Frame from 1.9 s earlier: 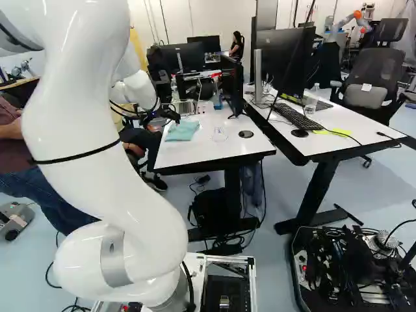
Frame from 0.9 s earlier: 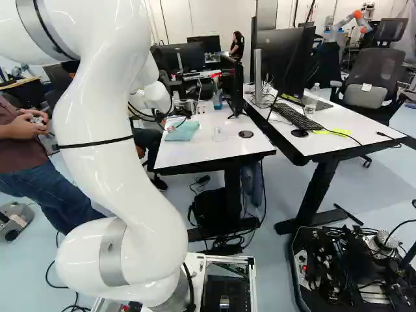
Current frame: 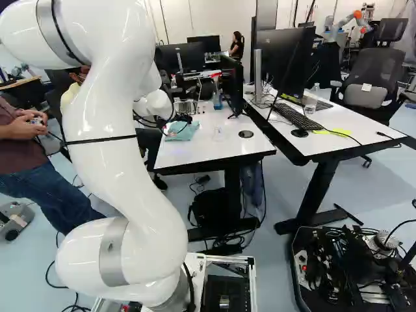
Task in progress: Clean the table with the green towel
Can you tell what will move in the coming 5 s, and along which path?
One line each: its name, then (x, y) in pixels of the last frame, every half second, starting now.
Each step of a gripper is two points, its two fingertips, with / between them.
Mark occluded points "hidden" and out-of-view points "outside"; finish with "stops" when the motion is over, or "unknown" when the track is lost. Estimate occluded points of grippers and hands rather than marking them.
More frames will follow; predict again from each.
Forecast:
robot's right gripper: (169, 127)/(190, 125) (171, 120)/(191, 117) (166, 120)/(187, 116) (163, 122)/(184, 118) (161, 118)/(183, 113) (161, 122)/(184, 118) (166, 132)/(190, 132) (163, 133)/(186, 135) (165, 130)/(187, 132) (166, 131)/(188, 132) (168, 119)/(190, 119)

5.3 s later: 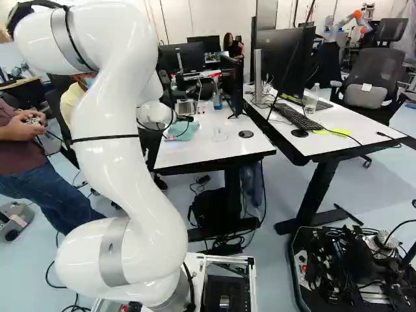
robot's right gripper: (172, 121)/(192, 121) (176, 125)/(196, 126) (172, 122)/(193, 123) (166, 120)/(188, 120) (158, 120)/(182, 116) (159, 135)/(183, 130) (160, 146)/(186, 143) (164, 143)/(189, 143) (164, 133)/(189, 132) (163, 131)/(188, 129) (166, 137)/(190, 134)

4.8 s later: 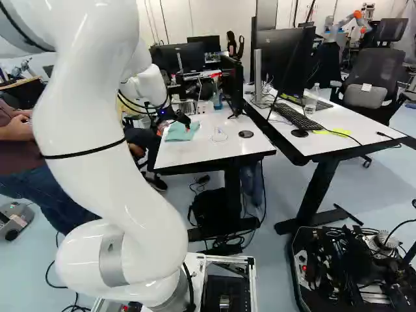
robot's right gripper: (165, 136)/(189, 132) (166, 136)/(189, 132) (170, 131)/(192, 128) (172, 128)/(193, 125) (172, 129)/(193, 126) (170, 126)/(192, 121) (170, 124)/(191, 117) (169, 123)/(190, 116) (169, 125)/(190, 118) (168, 123)/(188, 116) (171, 122)/(192, 117)

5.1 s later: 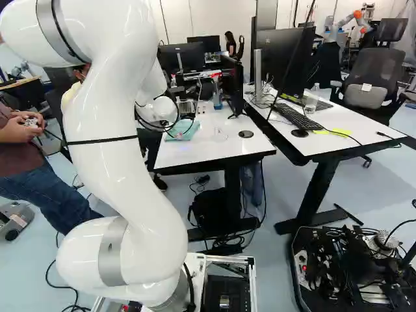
robot's right gripper: (172, 124)/(193, 120) (175, 129)/(196, 128) (169, 130)/(191, 127) (173, 125)/(194, 119) (179, 121)/(198, 111) (178, 126)/(195, 111) (185, 130)/(196, 112) (193, 129)/(200, 109) (184, 131)/(190, 110) (171, 127)/(179, 108) (162, 122)/(176, 106)

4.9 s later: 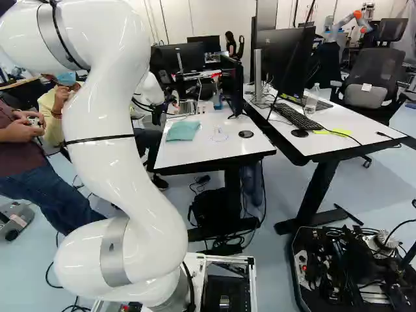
robot's right gripper: (164, 123)/(176, 107) (155, 117)/(171, 103) (147, 109)/(166, 96) (146, 102)/(168, 91) (151, 102)/(175, 93) (159, 110)/(183, 102) (173, 120)/(197, 113) (181, 125)/(204, 120) (175, 121)/(198, 115) stops

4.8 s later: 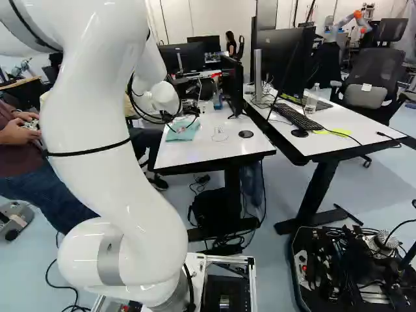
robot's right gripper: (176, 122)/(198, 118) (175, 122)/(197, 119) (172, 122)/(195, 119) (167, 122)/(191, 118) (164, 127)/(189, 123) (164, 138)/(190, 134) (168, 138)/(192, 134) (168, 127)/(190, 123) (166, 117)/(187, 112) (161, 109)/(183, 104) (160, 108)/(182, 103)

